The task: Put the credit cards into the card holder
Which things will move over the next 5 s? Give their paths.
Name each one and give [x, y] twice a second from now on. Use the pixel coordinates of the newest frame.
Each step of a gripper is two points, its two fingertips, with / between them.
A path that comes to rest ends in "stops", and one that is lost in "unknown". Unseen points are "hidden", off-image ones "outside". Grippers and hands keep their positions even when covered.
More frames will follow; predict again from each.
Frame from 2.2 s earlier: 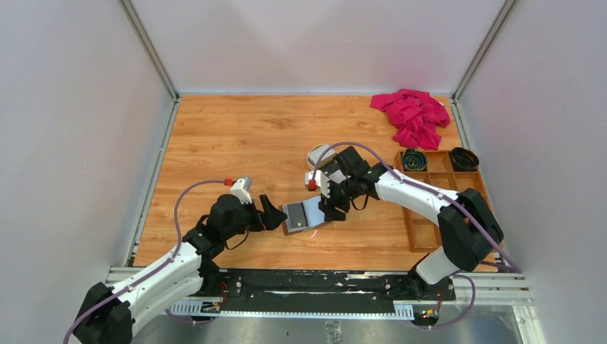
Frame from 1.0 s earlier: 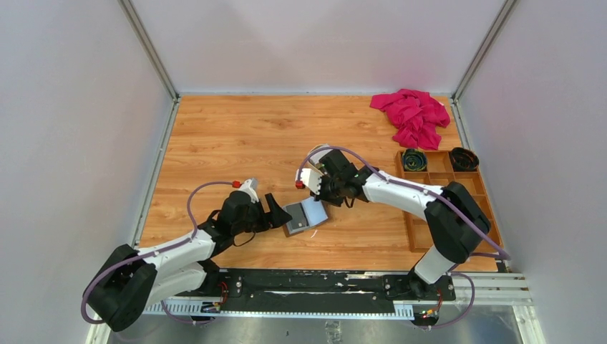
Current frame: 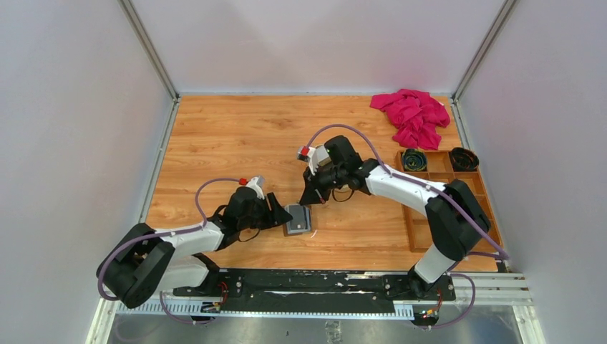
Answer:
robot's left gripper: [281, 219]/[292, 216] [282, 220]/[295, 217] [281, 219]/[293, 216] [295, 216]/[306, 213] [300, 216]/[302, 215] [293, 220]/[293, 220] [291, 220]/[291, 220] [286, 221]/[291, 219] [273, 224]/[289, 220] [285, 214]/[297, 211] [288, 217]/[294, 215]
robot's right gripper: [300, 203]/[300, 203] [296, 204]/[296, 204] [294, 202]/[294, 202] [292, 203]/[292, 203] [290, 204]/[290, 204] [283, 205]/[286, 204] [297, 199]/[298, 198] [300, 213]/[300, 213] stops

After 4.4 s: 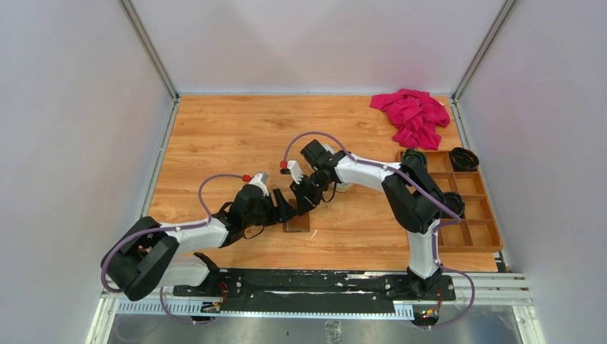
brown leather card holder: [297, 217] [300, 219] [303, 221] [308, 217] [314, 213] [319, 209] [322, 206] hidden hidden [322, 206] [320, 214]
robot's left gripper: [283, 215]/[297, 212] [287, 216]/[294, 214] [293, 222]/[299, 220] [303, 214]/[309, 212] [326, 203]/[331, 200] [320, 193]/[326, 191] [286, 198]/[299, 198] [275, 198]/[293, 199] [272, 205]/[289, 205] [275, 209]/[291, 209] [276, 211]/[292, 212]
robot's right gripper: [300, 214]/[300, 214] [301, 216]/[302, 216] [304, 216]/[305, 216] [312, 208]/[313, 208] [322, 199]/[322, 199] [323, 195]/[323, 194] [336, 216]/[334, 190] [328, 231]/[324, 204] [322, 211]/[322, 196] [323, 207]/[323, 202] [321, 210]/[321, 207]

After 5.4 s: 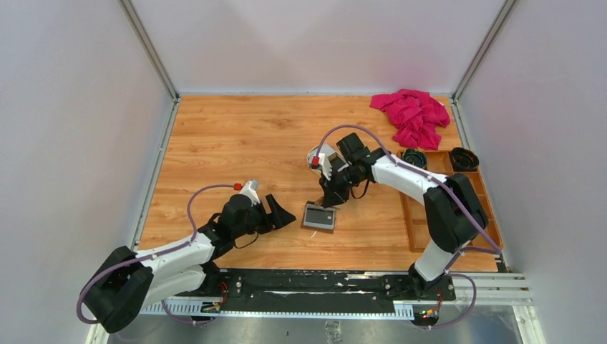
robot's left gripper: [280, 222]/[295, 217] [287, 226]/[300, 221] [291, 233]/[303, 223] [304, 229]/[311, 220] [311, 224]/[315, 216] [310, 216]/[316, 209] [309, 221]/[317, 215] [306, 218]/[316, 214] [305, 213]/[315, 211] [312, 212]/[321, 211] [312, 216]/[321, 215]
robot's right gripper: [324, 206]/[324, 204] [329, 194]/[329, 193] [331, 197]/[332, 197] [330, 203]/[331, 202] [328, 212]/[328, 211] [322, 219]/[324, 217] [327, 216]/[332, 209] [337, 214]/[337, 201] [336, 217]/[330, 204] [332, 218]/[327, 209] [331, 217]/[330, 217]

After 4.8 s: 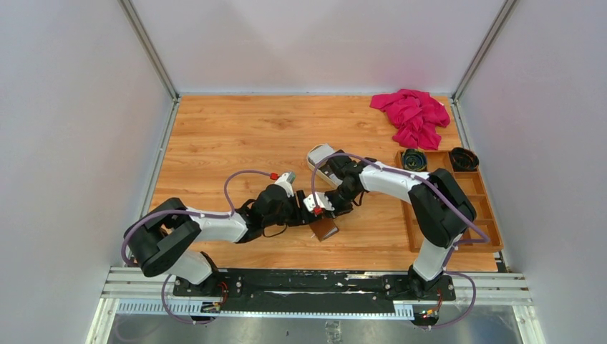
brown leather card holder: [322, 223] [326, 221] [333, 214] [337, 213] [343, 211] [348, 210] [351, 210] [353, 210] [353, 210] [355, 212] [359, 214]
robot's left gripper: [312, 216]/[321, 215] [315, 215]/[324, 214] [316, 218]/[324, 217] [322, 216]/[331, 215] [330, 213]/[338, 212] [336, 212]/[345, 213] [342, 209]/[351, 210] [344, 208]/[353, 210] [344, 208]/[353, 210] [350, 217]/[359, 219] [347, 225]/[358, 227]
robot's right gripper: [331, 218]/[329, 215] [333, 215]/[333, 215] [332, 209]/[332, 209] [336, 211]/[334, 206] [348, 201]/[346, 190] [355, 200]/[358, 191] [363, 206]/[369, 200] [363, 209]/[368, 204] [366, 204]/[366, 203] stops

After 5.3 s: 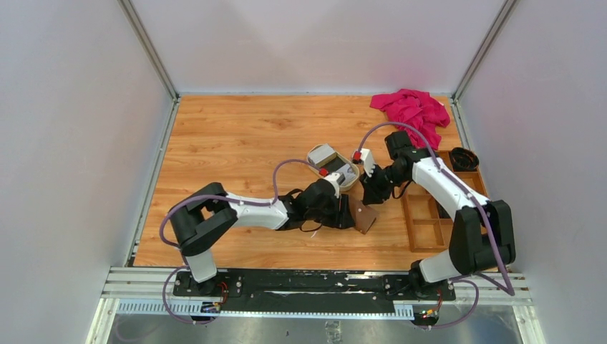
robot's left gripper: [345, 221]/[355, 223] [351, 208]/[358, 210] [353, 206]/[358, 208] [353, 206]/[358, 208] [353, 207]/[358, 208] [353, 207]/[358, 208] [353, 207]/[358, 208] [353, 207]/[358, 208] [353, 207]/[359, 209] [353, 208]/[360, 209] [340, 219]/[350, 220]
robot's right gripper: [364, 203]/[365, 200] [366, 215]/[366, 215] [368, 207]/[371, 201] [366, 203]/[369, 195] [367, 202]/[369, 198] [367, 199]/[367, 199] [367, 200]/[368, 198] [368, 200]/[368, 200] [367, 201]/[367, 201] stops

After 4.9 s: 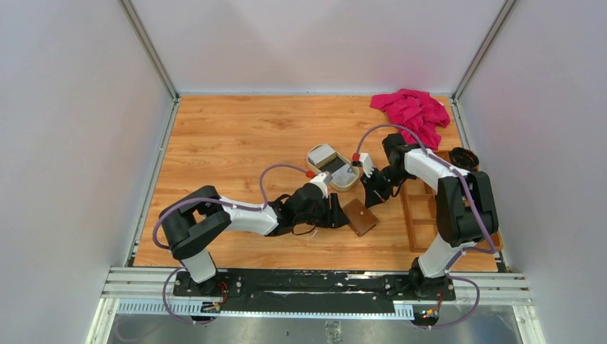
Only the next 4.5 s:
robot's right gripper: [366, 206]/[366, 206] [365, 206]/[365, 206] [363, 209]/[363, 209] [363, 212]/[363, 212] [362, 213]/[362, 213] [362, 214]/[362, 214] [362, 217]/[362, 215] [362, 219]/[362, 216] [359, 225]/[360, 221] [357, 231]/[358, 226]

